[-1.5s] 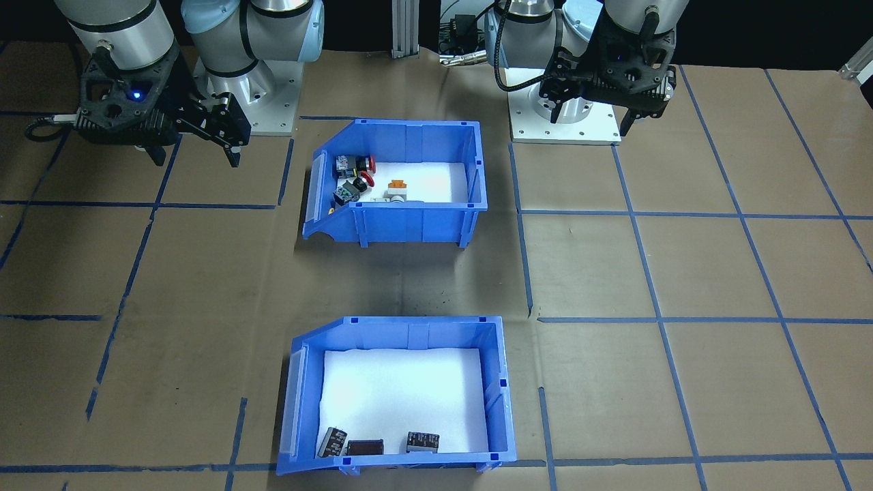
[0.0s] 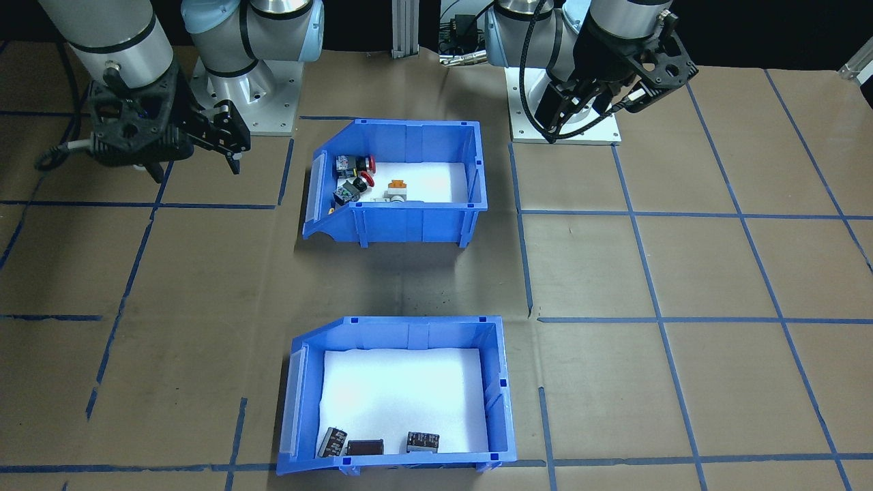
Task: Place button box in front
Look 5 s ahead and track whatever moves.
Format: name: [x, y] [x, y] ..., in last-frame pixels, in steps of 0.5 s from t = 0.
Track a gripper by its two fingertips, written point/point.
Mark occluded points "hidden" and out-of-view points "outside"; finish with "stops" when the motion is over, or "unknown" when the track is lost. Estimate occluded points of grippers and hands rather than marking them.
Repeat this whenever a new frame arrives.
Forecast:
blue bin with colourful push buttons: [397, 184] [397, 184] [397, 184] [397, 184] [397, 184] [397, 184] [396, 183] [392, 181] [388, 179] [396, 234] [400, 294]
blue bin with black capacitors: [397, 394] [397, 394] [397, 394] [397, 394] [397, 394] [397, 394] [371, 397] [281, 406] [191, 415] [128, 368] [85, 318]
robot's left gripper: [598, 112]/[552, 137] [551, 85]/[530, 123] [485, 81]/[477, 119] [450, 80]/[447, 116] [438, 90]/[436, 125] [426, 106]/[423, 139] [419, 121]/[417, 145] [417, 134]/[416, 138] [410, 136]/[410, 136] [426, 172]/[426, 172] [404, 240]/[404, 240]
robot's right gripper: [234, 170]/[164, 177] [246, 212]/[180, 246] [339, 272]/[301, 329] [406, 280]/[397, 340] [417, 287]/[418, 343] [416, 318]/[416, 337] [417, 327]/[417, 332] [386, 333]/[386, 338] [247, 340]/[246, 345] [123, 303]/[121, 308] [111, 245]/[109, 250]

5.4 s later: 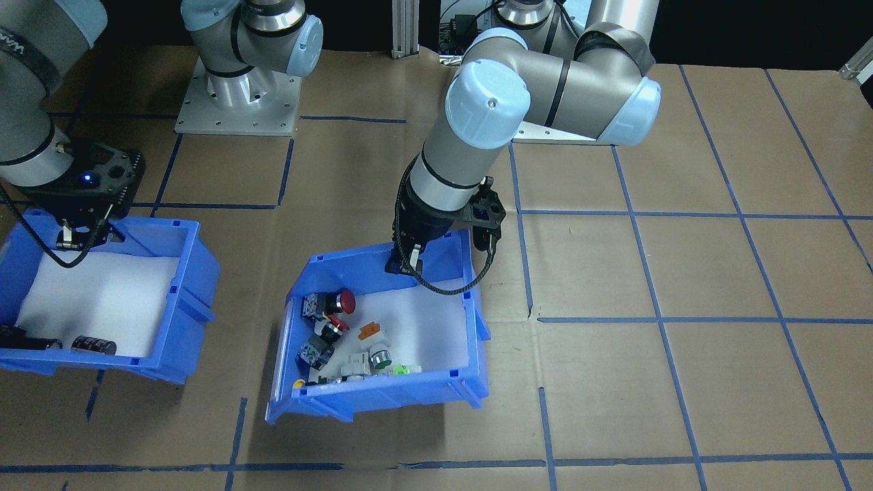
blue bin with colourful push buttons: [385, 331] [377, 385] [382, 393] [387, 397] [392, 401] stops
blue bin with black capacitors: [96, 297] [114, 286] [121, 281] [126, 277] [131, 273] [176, 250] [241, 230] [301, 216] [331, 216] [360, 217] [361, 218]
robot's left gripper: [384, 304]/[384, 304] [380, 320]/[379, 321] [385, 319]/[385, 337] [403, 306]/[405, 360] [429, 295]/[426, 348] [501, 221]/[467, 261] [563, 142]/[505, 156] [570, 111]/[509, 106] [566, 107]/[507, 100] [574, 113]/[515, 105] [596, 120]/[536, 114]
robot's right gripper: [135, 229]/[133, 234] [141, 227]/[139, 231] [146, 224]/[144, 228] [147, 223]/[146, 227] [156, 217]/[154, 221] [202, 194]/[200, 198] [269, 178]/[267, 182] [333, 166]/[332, 170] [380, 165]/[380, 169] [376, 150]/[376, 182] [380, 147]/[377, 182]

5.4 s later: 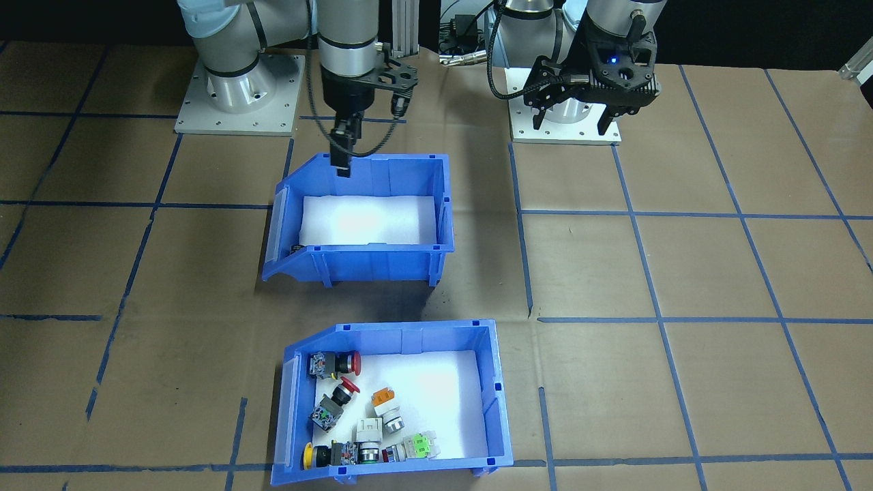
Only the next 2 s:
robot's right gripper: [354, 138]/[342, 175] [287, 148]/[247, 181] [243, 155]/[180, 177] [237, 152]/[169, 159] [234, 155]/[168, 149]

